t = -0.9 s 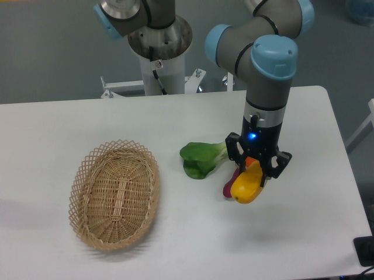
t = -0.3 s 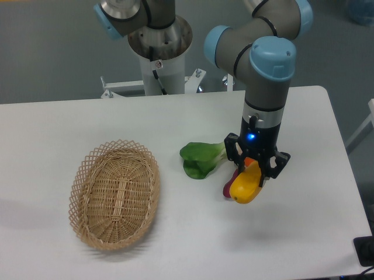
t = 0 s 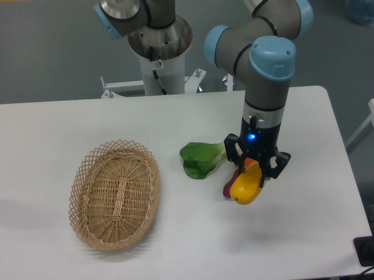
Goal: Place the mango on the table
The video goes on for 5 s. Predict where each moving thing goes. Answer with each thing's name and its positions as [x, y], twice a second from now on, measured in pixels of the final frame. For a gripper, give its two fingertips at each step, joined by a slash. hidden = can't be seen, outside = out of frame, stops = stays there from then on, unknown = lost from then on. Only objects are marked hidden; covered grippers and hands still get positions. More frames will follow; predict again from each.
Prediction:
yellow mango: [247, 183] [228, 206] [203, 228] [199, 228] [195, 228] [192, 228] stops
gripper: [259, 184]/[243, 177] [237, 207]/[220, 202] [212, 228]/[196, 224] [202, 230]/[188, 226] [200, 229]/[186, 225] [201, 229]/[187, 224] [202, 229]/[186, 224] [204, 229]/[184, 223] [210, 230]/[179, 221] [226, 222]/[192, 214] [244, 185]/[210, 172]

